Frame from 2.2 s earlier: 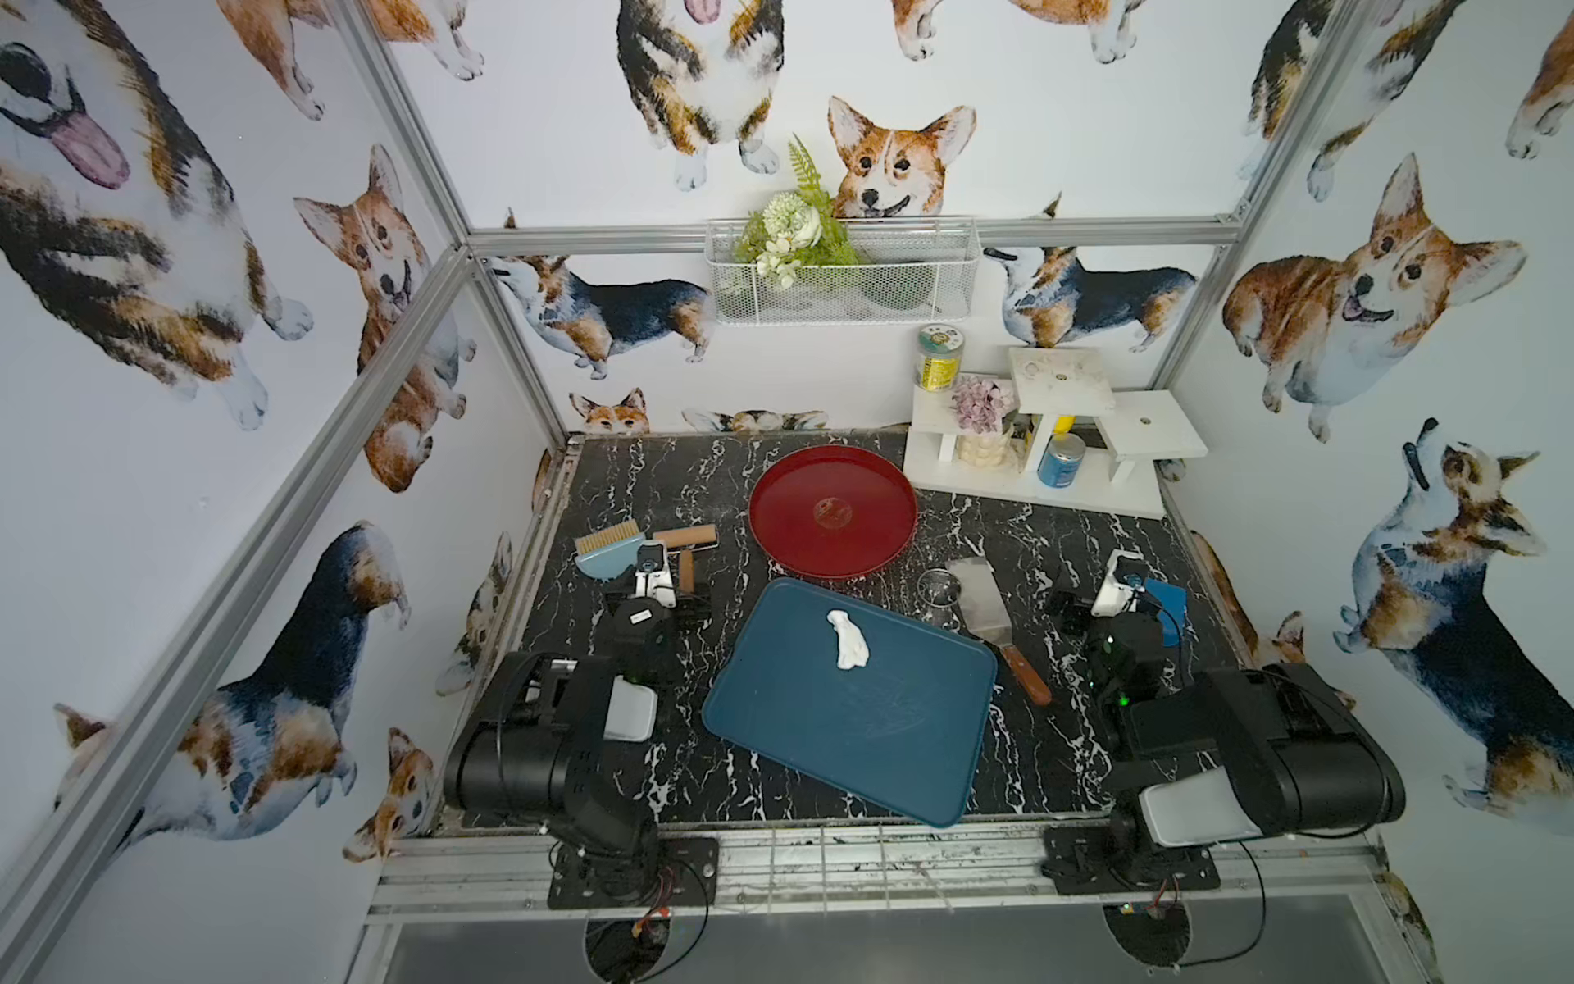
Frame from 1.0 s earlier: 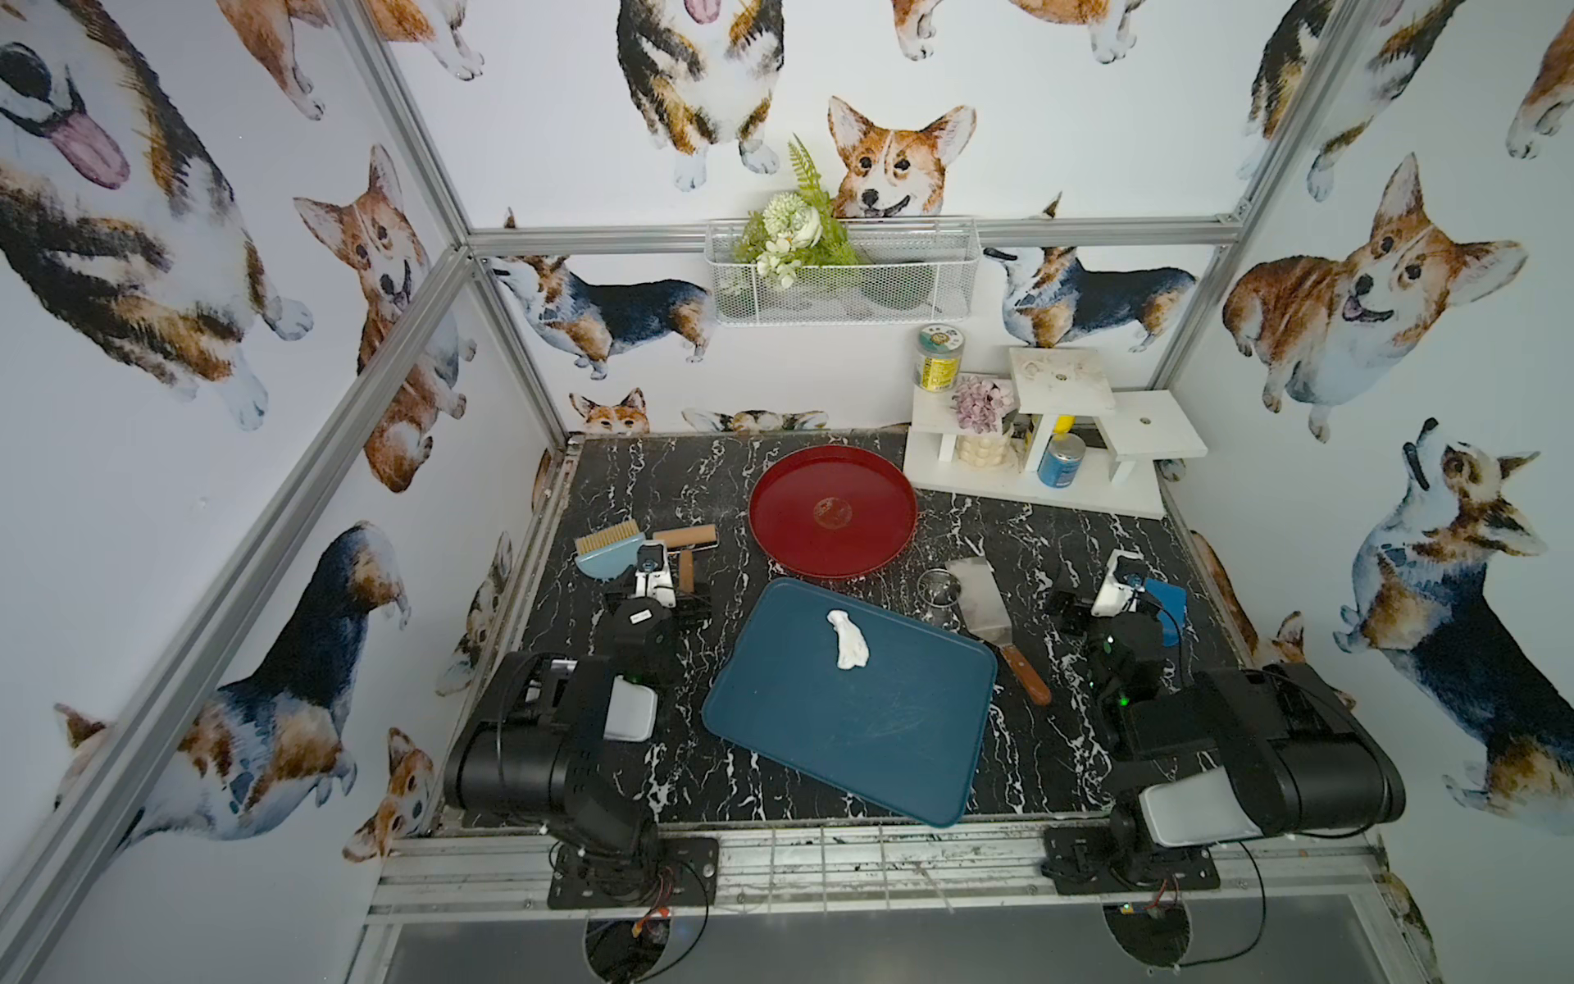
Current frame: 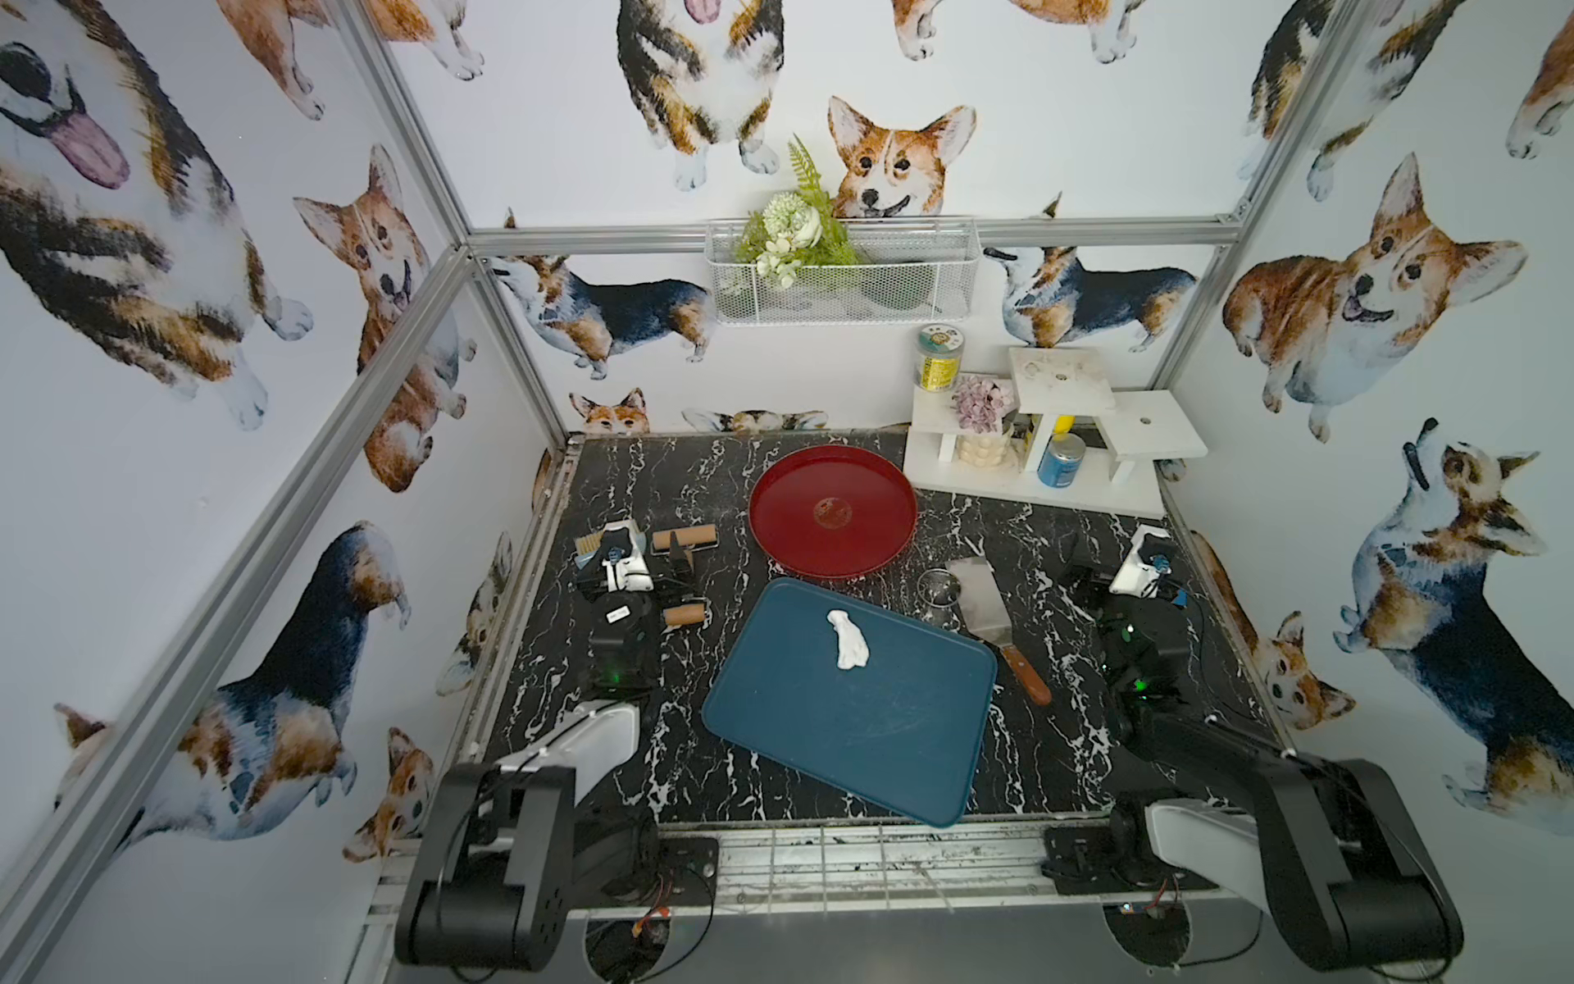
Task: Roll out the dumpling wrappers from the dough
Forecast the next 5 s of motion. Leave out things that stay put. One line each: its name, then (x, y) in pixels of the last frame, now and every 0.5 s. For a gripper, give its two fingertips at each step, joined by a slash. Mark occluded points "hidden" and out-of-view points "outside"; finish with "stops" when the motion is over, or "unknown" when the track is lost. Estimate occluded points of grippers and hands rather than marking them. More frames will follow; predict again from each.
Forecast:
robot's left gripper: (607, 548)/(672, 536) (550, 578)/(611, 546) (596, 518)/(659, 493) (701, 555)/(762, 547) (715, 592)/(773, 586) (719, 623)/(774, 617) (729, 656)/(778, 651) (739, 673)/(781, 669) (742, 680)/(777, 676) stops
robot's right gripper: (1081, 533)/(1146, 547) (1081, 503)/(1141, 518) (982, 513)/(1035, 515) (902, 607)/(954, 602) (931, 660)/(984, 663) (963, 665)/(1010, 675) (968, 683)/(1009, 692) (966, 691)/(1001, 698) (977, 688)/(1013, 695) (987, 692)/(1014, 697) (990, 675)/(1005, 679)

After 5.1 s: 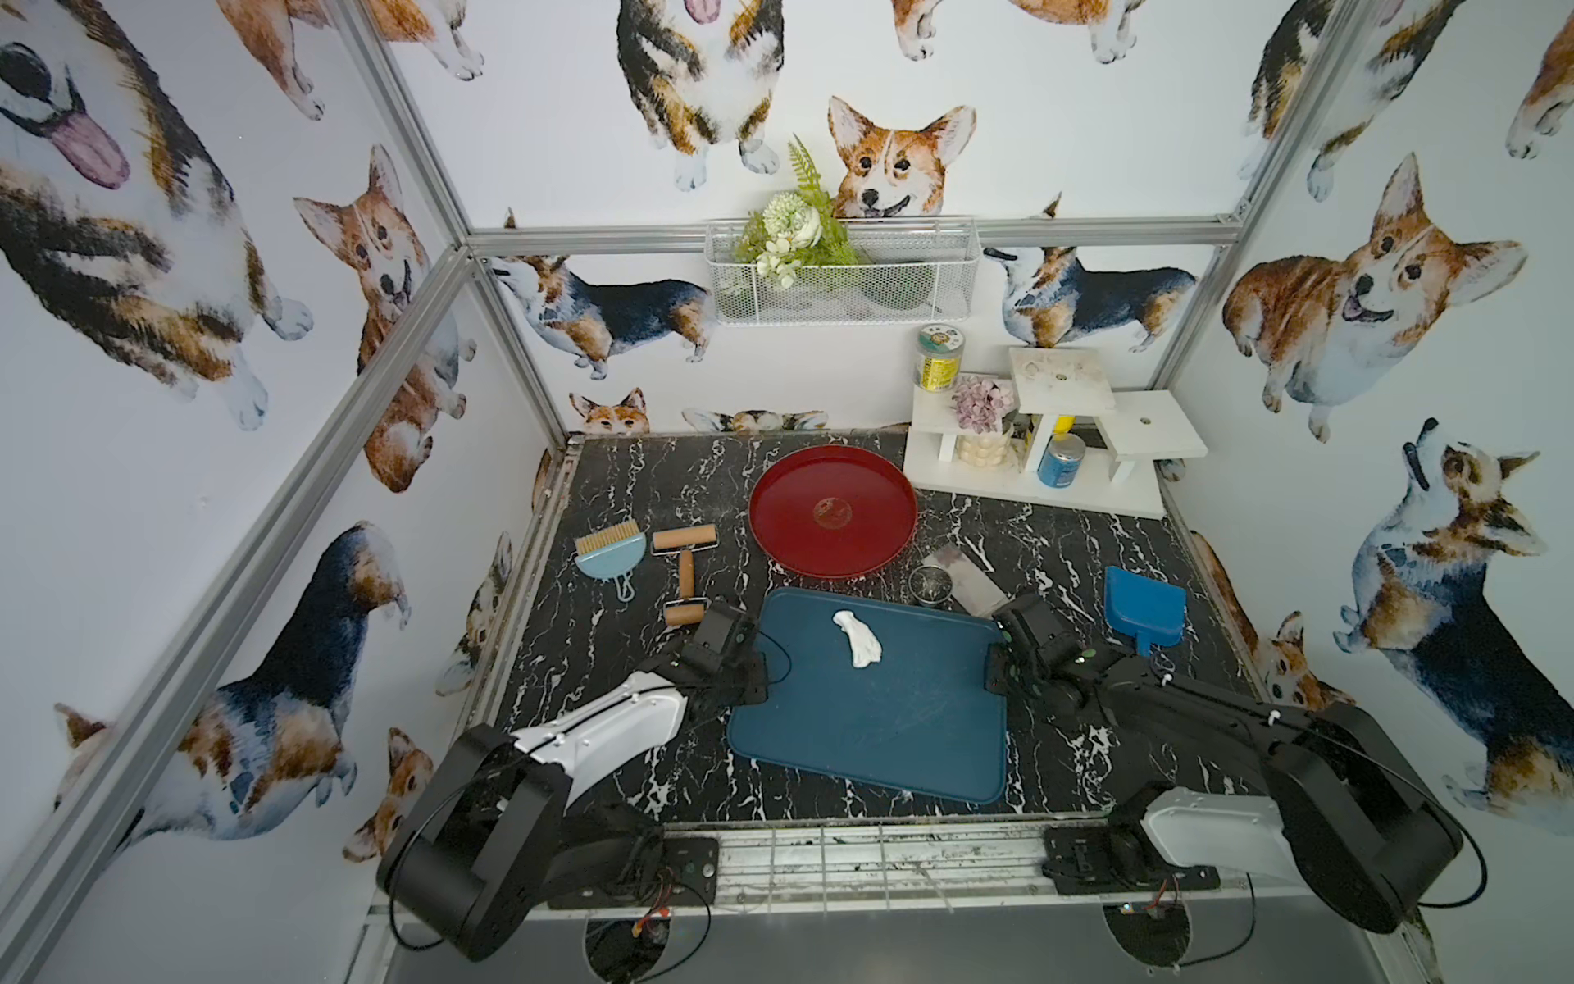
wooden double-ended roller: (686, 573) (686, 573) (686, 573) (686, 573) (686, 573) (686, 573) (695, 559) (747, 558) (803, 574) (836, 587) (859, 593)
robot's left gripper: (746, 679)/(767, 677) (732, 681)/(771, 674) (685, 610)/(735, 593) (668, 589)/(711, 573) (673, 592)/(705, 582) (682, 581)/(700, 576) (686, 582)/(699, 578) (757, 557)/(771, 557) (800, 583)/(815, 586) (837, 588)/(851, 592) (859, 594)/(873, 599)
robot's right gripper: (987, 667)/(1002, 671) (963, 637)/(990, 641) (951, 615)/(986, 616) (929, 624)/(963, 620) (935, 619)/(967, 615) (936, 618)/(968, 615) (939, 617)/(970, 614) (916, 616)/(944, 612) (879, 613)/(899, 607) (870, 587)/(885, 587) (888, 557)/(897, 557)

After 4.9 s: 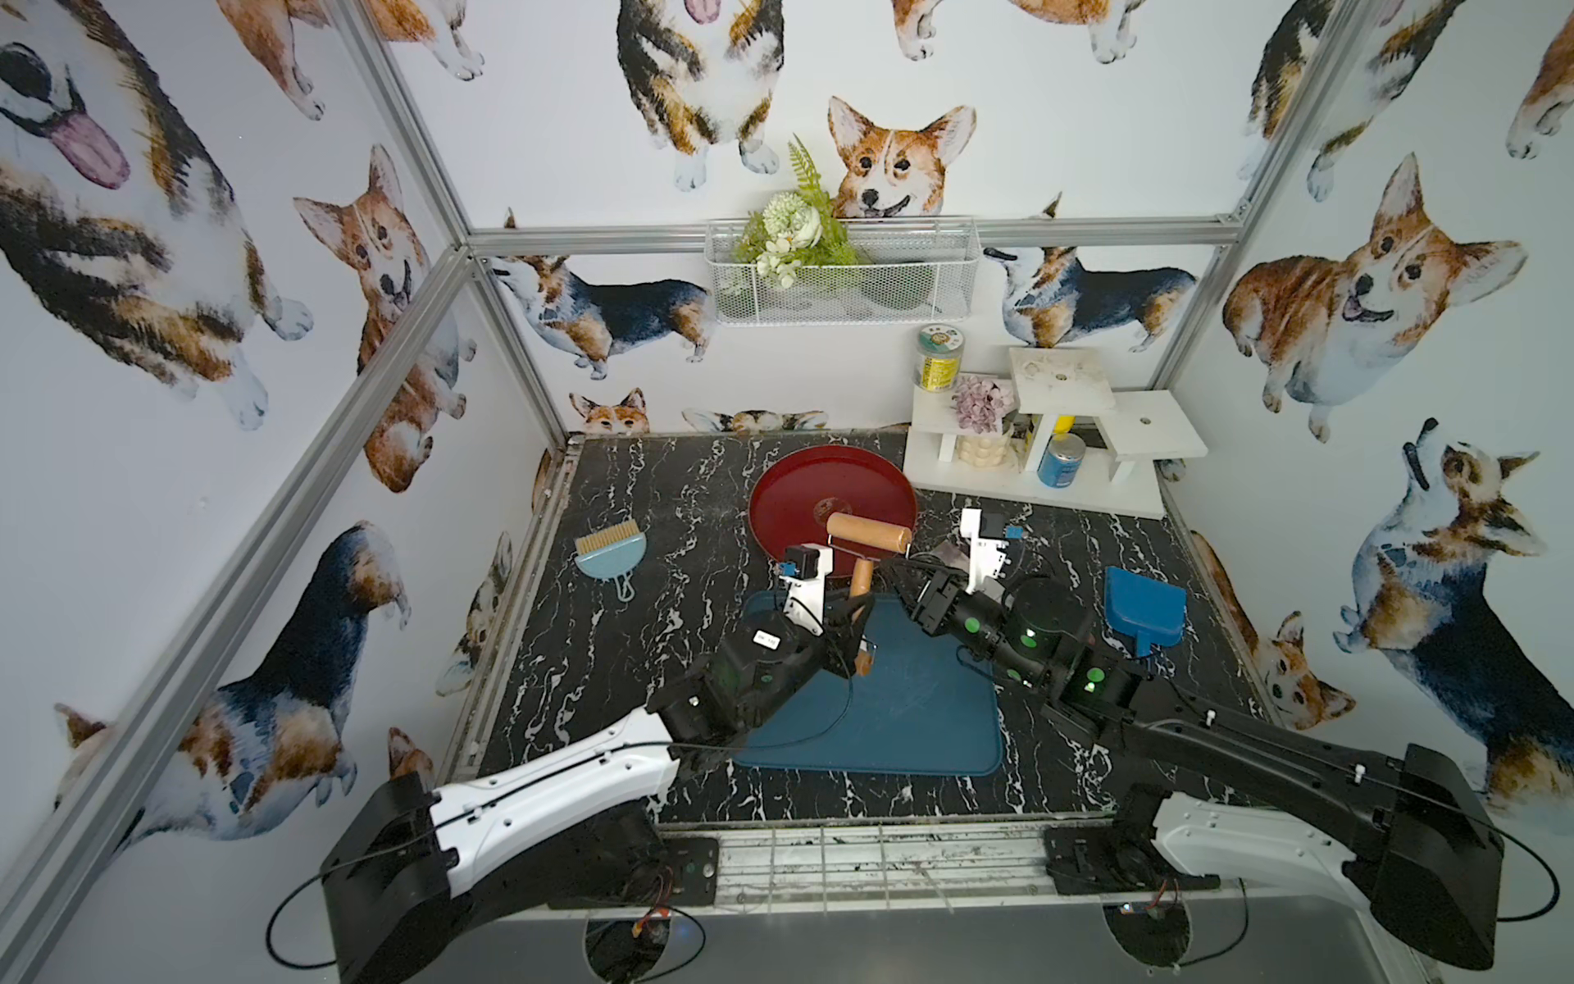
wooden double-ended roller: (858, 593) (866, 593) (886, 596) (902, 618) (893, 662) (899, 669) (905, 674) stops
robot's left gripper: (858, 593)/(872, 598) (859, 592)/(874, 597) (812, 581)/(871, 602) (778, 562)/(828, 593) (835, 581)/(871, 630) (858, 625)/(891, 671) (883, 641)/(910, 681) (887, 647)/(911, 688) (886, 649)/(910, 690) (862, 634)/(890, 672) (884, 670)/(893, 692)
robot's right gripper: (883, 561)/(895, 562) (895, 555)/(896, 555) (928, 556)/(929, 556) (913, 602)/(913, 600) (899, 639)/(899, 636) (901, 650)/(901, 647) (902, 651)/(902, 648) (904, 654)/(904, 651) stops

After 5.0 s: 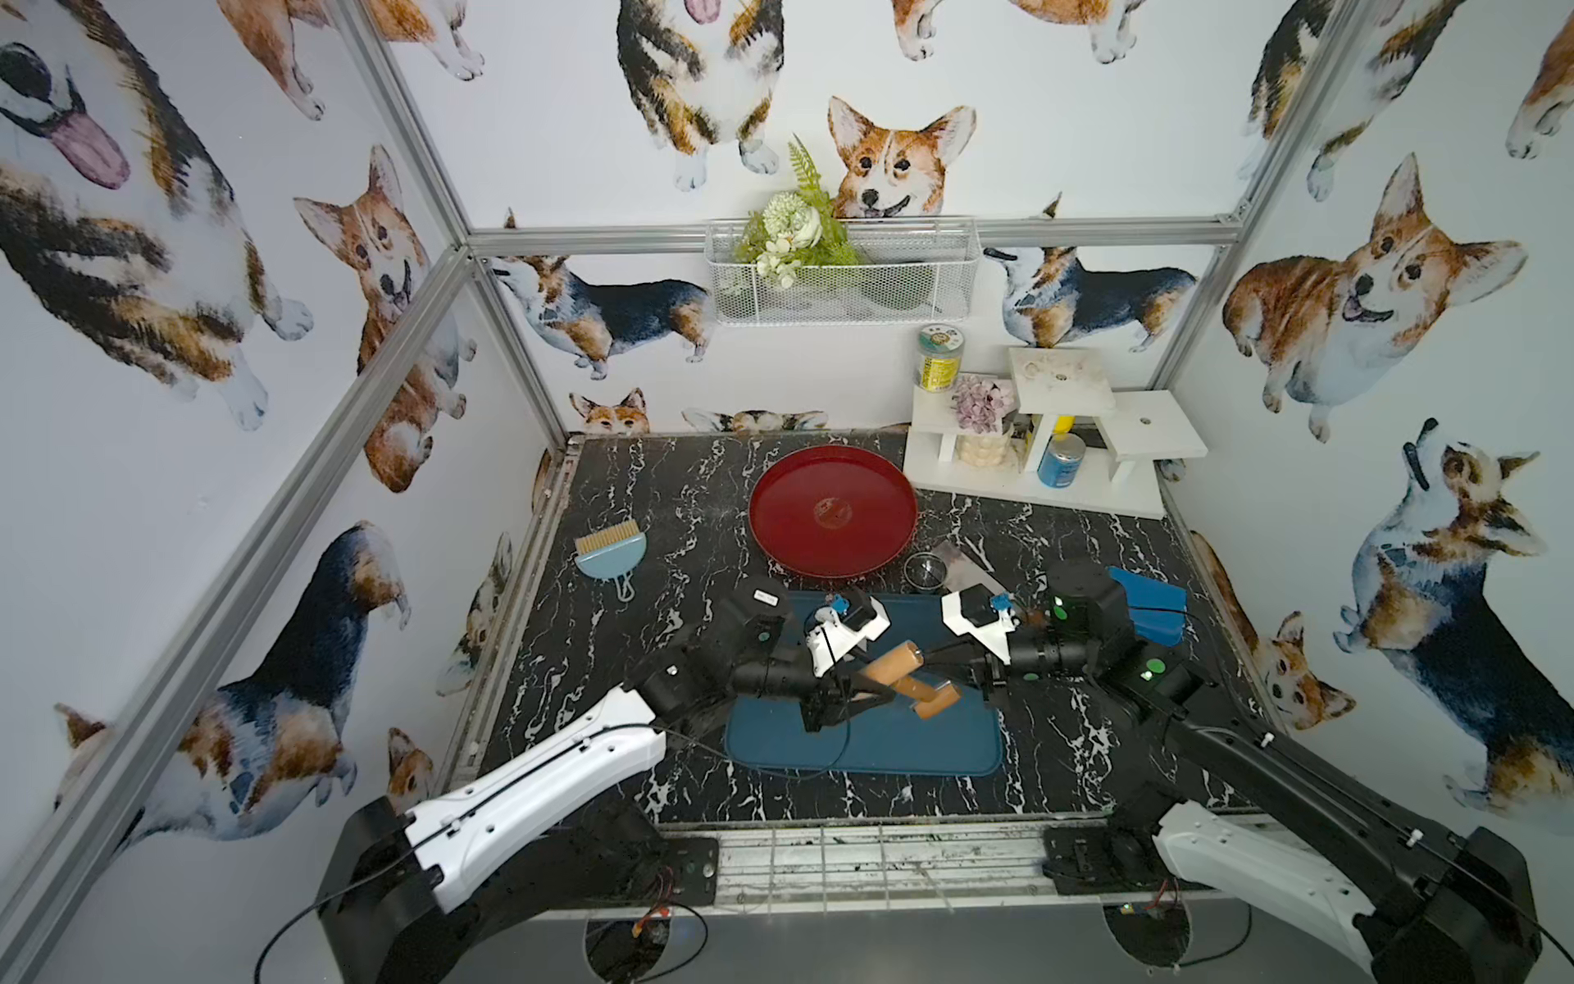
wooden double-ended roller: (908, 684) (912, 693) (896, 665) (877, 616) (884, 589) (903, 592) (911, 595) stops
robot's left gripper: (884, 670)/(893, 692) (895, 660)/(907, 685) (893, 655)/(903, 674) (862, 615)/(876, 631) (871, 585)/(885, 603) (884, 587)/(894, 607) (870, 566)/(884, 582) (865, 560)/(879, 572) (870, 551)/(884, 562) (800, 544)/(851, 575) (845, 563)/(894, 617)
robot's right gripper: (911, 664)/(911, 661) (911, 671)/(911, 668) (915, 676)/(915, 644) (948, 625)/(979, 585) (946, 608)/(963, 588) (932, 608)/(934, 580) (952, 613)/(945, 587) (953, 593)/(950, 582) (955, 582)/(954, 575) (948, 581)/(952, 574) (933, 575)/(942, 572)

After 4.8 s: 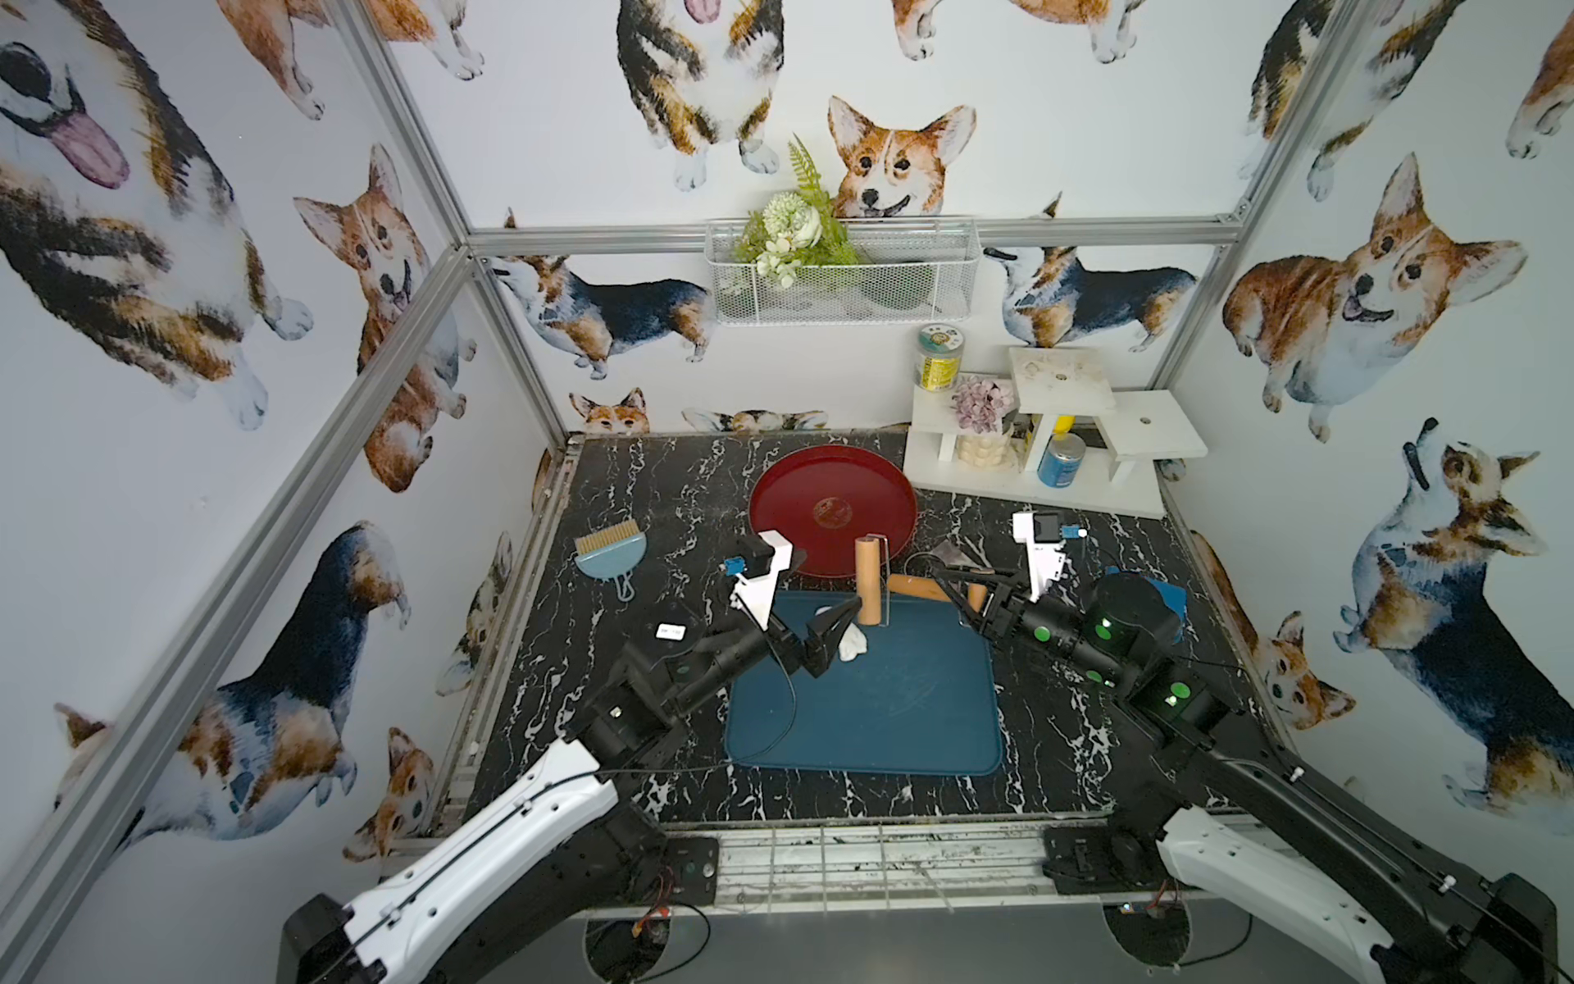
wooden double-ended roller: (917, 588) (915, 608) (915, 617) (915, 625) (911, 635) (871, 635) (846, 631) (859, 628) (873, 628) (892, 635) (913, 626)
robot's left gripper: (808, 556)/(860, 602) (886, 577)/(928, 641) (918, 596)/(944, 644) (912, 610)/(927, 635) (911, 626)/(919, 641) (869, 630)/(882, 643) (829, 622)/(843, 633) (854, 613)/(868, 624) (866, 618)/(880, 631) (852, 605)/(895, 645) (782, 592)/(846, 620)
robot's right gripper: (938, 575)/(946, 571) (926, 587)/(935, 584) (921, 594)/(930, 592) (924, 598)/(933, 596) (920, 598)/(931, 596) (917, 596)/(935, 582) (864, 623)/(887, 597) (849, 594)/(876, 577) (861, 589)/(872, 584) (893, 598)/(905, 594) (926, 599)/(938, 594)

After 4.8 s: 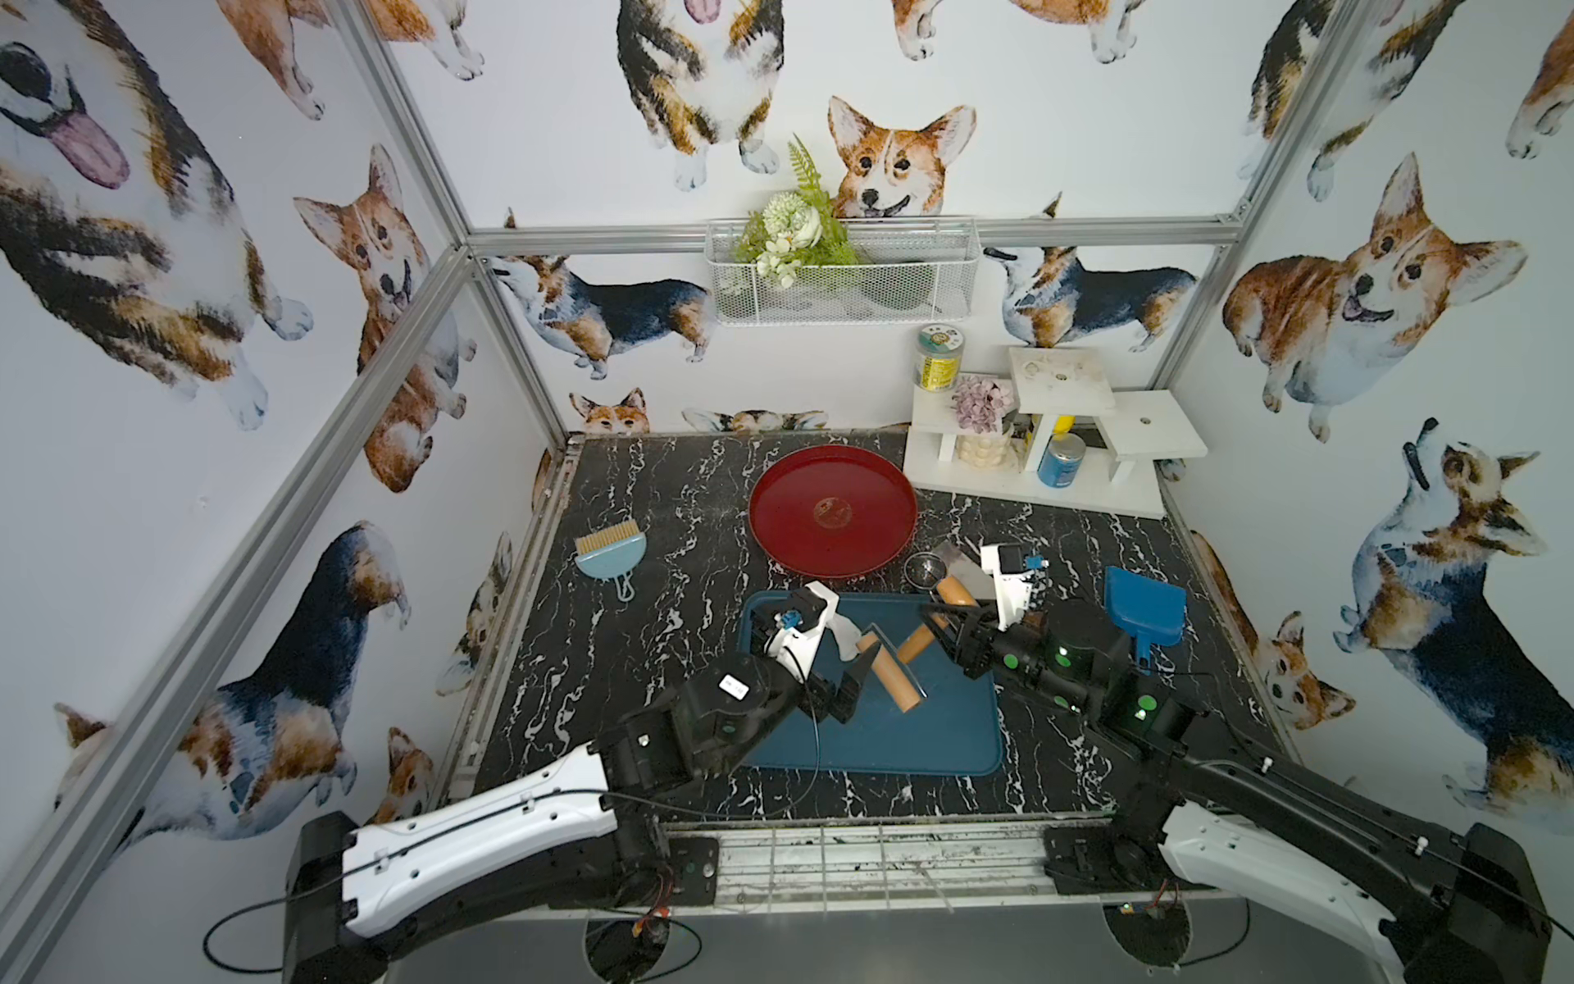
wooden double-ended roller: (917, 640) (908, 605) (892, 595) (876, 585) (856, 593) (858, 615) (874, 604) (890, 593) (866, 608) (867, 608) (849, 618)
robot's left gripper: (815, 599)/(877, 643) (741, 594)/(803, 600) (723, 614)/(781, 610) (723, 628)/(779, 621) (720, 631)/(774, 623) (724, 633)/(774, 626) (730, 644)/(771, 638) (738, 641)/(772, 638) (742, 640)/(763, 638) stops
robot's right gripper: (921, 606)/(932, 602) (905, 580)/(918, 572) (873, 573)/(885, 561) (856, 570)/(867, 557) (836, 586)/(842, 571) (845, 615)/(846, 596) (880, 567)/(891, 553) (882, 570)/(896, 562) (865, 574)/(879, 571) (843, 576)/(857, 568) (831, 606)/(839, 588)

